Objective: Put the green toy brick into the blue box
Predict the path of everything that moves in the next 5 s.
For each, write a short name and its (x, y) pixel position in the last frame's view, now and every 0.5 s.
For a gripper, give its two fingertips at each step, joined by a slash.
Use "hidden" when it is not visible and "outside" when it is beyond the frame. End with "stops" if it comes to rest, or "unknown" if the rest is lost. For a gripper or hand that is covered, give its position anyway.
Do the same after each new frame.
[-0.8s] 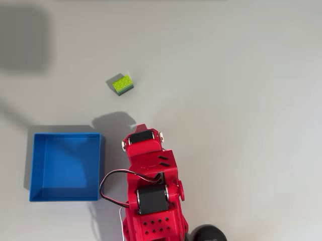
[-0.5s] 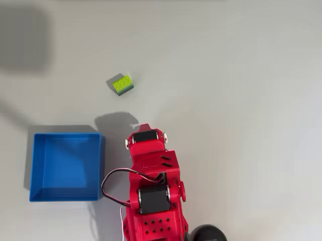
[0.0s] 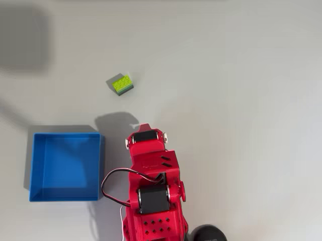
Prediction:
red robot gripper: (146, 131)/(145, 125) (146, 131)/(145, 125) (146, 130)/(144, 123) (145, 130)/(144, 122) (141, 120)/(140, 110) (134, 103)/(131, 88) (126, 94)/(121, 75) (124, 94)/(119, 75) (124, 92)/(120, 78) (122, 89)/(118, 78) (112, 93)/(108, 82)

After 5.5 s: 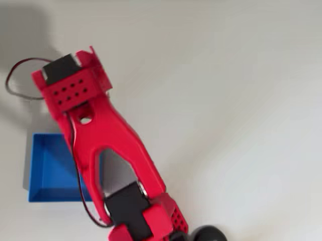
green toy brick: hidden hidden (60, 155) (68, 160) (85, 168) (88, 170) hidden (88, 171) stops
red robot gripper: (94, 107)/(89, 97) (64, 144)/(55, 136) (65, 157)/(55, 149) (73, 164)/(63, 156) (77, 166)/(61, 155) (72, 163)/(54, 151) (94, 133)/(82, 115) (133, 115)/(128, 95) (147, 127)/(144, 111) (152, 144)/(151, 135) (151, 141)/(150, 135)

